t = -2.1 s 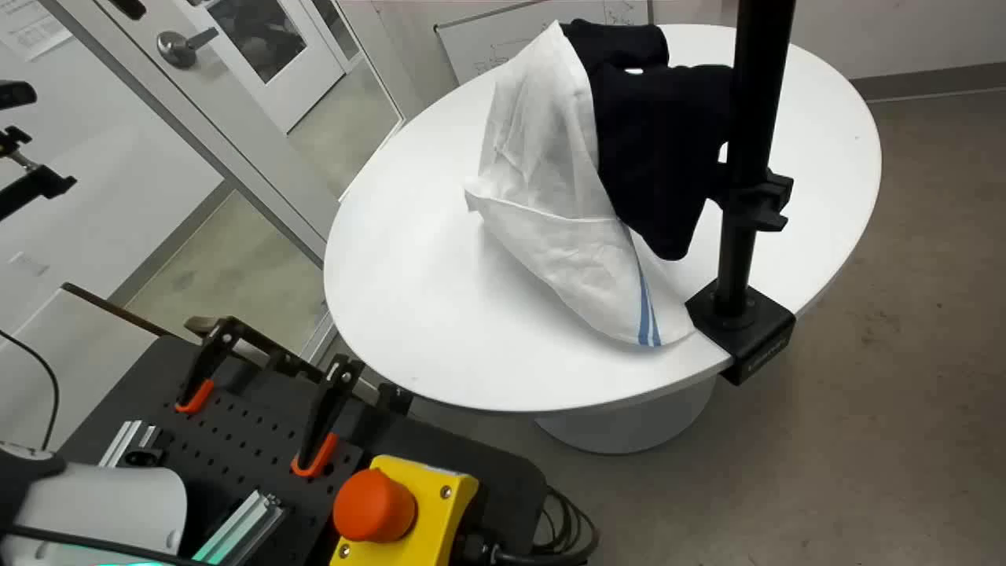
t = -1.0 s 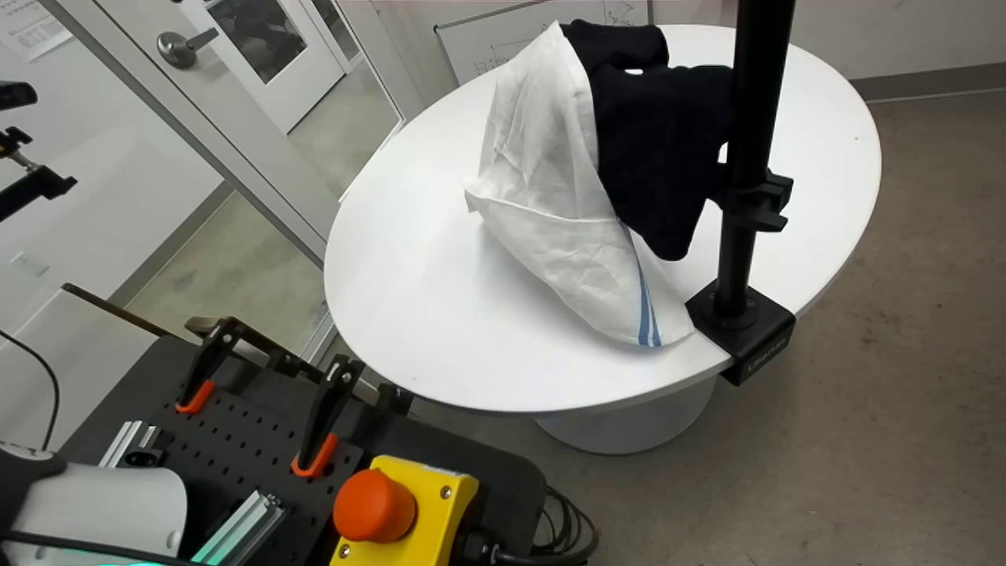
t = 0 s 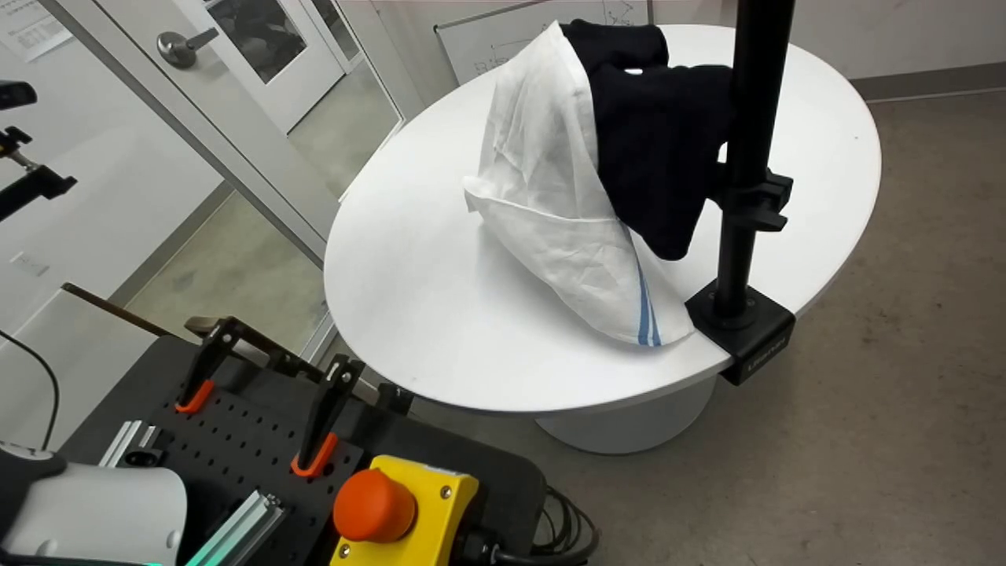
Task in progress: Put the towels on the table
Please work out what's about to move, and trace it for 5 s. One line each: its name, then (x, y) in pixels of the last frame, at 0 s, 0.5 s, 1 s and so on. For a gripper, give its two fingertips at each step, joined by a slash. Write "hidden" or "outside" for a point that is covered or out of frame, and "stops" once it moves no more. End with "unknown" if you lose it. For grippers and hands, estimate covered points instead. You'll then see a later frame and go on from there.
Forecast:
white towel with blue stripes: (558, 201) (558, 201) (558, 201) (558, 201) (558, 201) (558, 201) (558, 201) (557, 200) (555, 198) (543, 175) (503, 132)
black cloth with white logo: (649, 131) (649, 131) (649, 131) (649, 131) (649, 131) (649, 131) (649, 131) (649, 130) (648, 128) (637, 112) (606, 90)
black robot gripper: outside outside outside (460, 4)/(506, 13) (486, 21)/(533, 31) (503, 43)/(547, 55) (515, 61)/(545, 67) (524, 70)/(539, 69) (528, 69)/(536, 66) (515, 19)/(523, 17) outside

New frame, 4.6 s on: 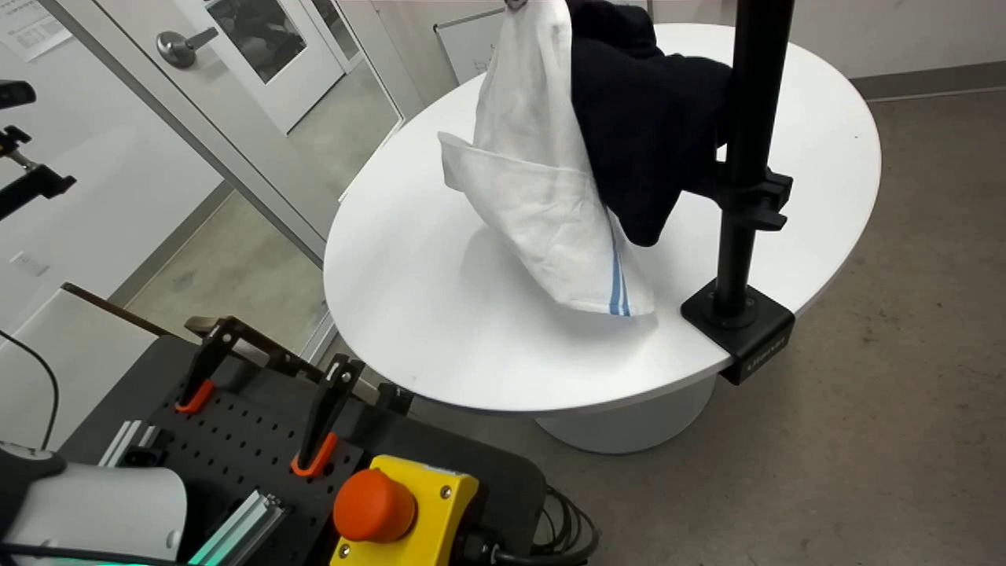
white towel with blue stripes: (541, 170) (493, 123) (445, 76) (398, 32) (359, 42) (319, 51) (306, 69) (331, 102) (322, 151) (347, 201) (353, 220)
black cloth with white logo: (635, 109) (599, 85) (562, 62) (525, 41) (470, 45) (415, 49) (403, 60) (454, 82) (432, 148) (431, 190) (426, 199)
black robot gripper: (512, 8)/(520, 6) outside outside outside outside outside outside outside outside (251, 47)/(259, 41) (269, 69)/(278, 62)

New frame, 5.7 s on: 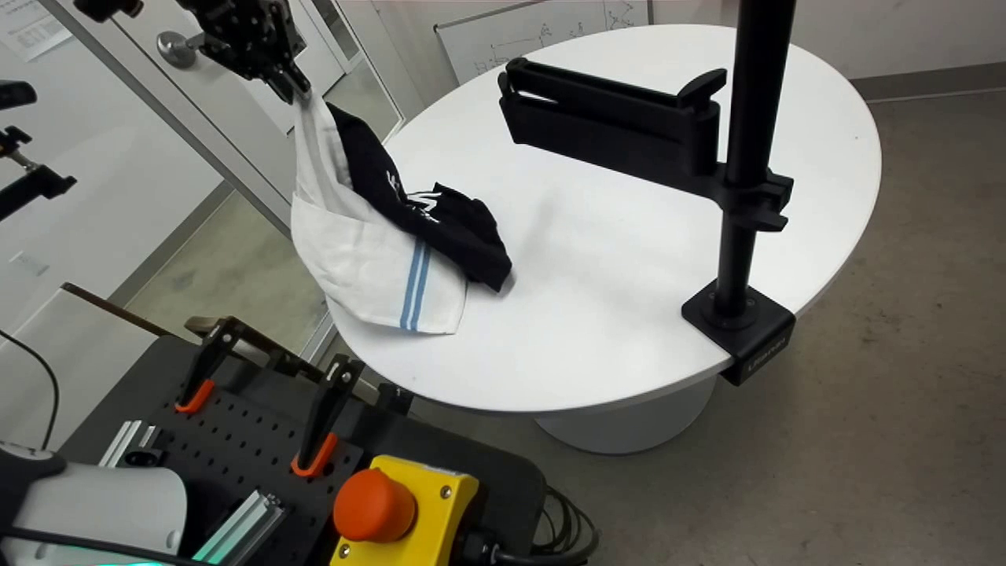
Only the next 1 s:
white towel with blue stripes: (360, 245) (367, 268) (374, 291)
black cloth with white logo: (420, 208) (412, 224) (404, 240)
black robot gripper: (297, 102)/(307, 96) (286, 80)/(314, 68) (275, 58)/(321, 40)

